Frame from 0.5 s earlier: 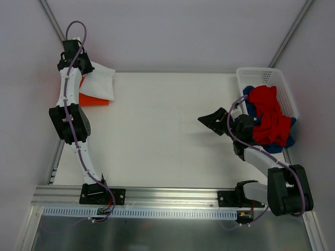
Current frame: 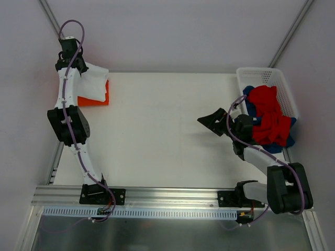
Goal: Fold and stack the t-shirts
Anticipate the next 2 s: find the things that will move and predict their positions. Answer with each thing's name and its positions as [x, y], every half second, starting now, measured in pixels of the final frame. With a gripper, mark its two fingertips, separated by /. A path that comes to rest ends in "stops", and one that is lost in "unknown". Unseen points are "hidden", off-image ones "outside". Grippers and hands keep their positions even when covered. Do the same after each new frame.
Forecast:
white folded t-shirt: [92, 82] [91, 89] stops
robot's left gripper: [79, 70]/[81, 70] [58, 89]/[74, 81] [52, 115]/[63, 102] [87, 117]/[101, 104] [120, 105]/[139, 109]
robot's right gripper: [198, 119]/[206, 124] [197, 120]/[205, 126] [196, 120]/[204, 126] [185, 126]/[196, 127] [181, 119]/[198, 114]

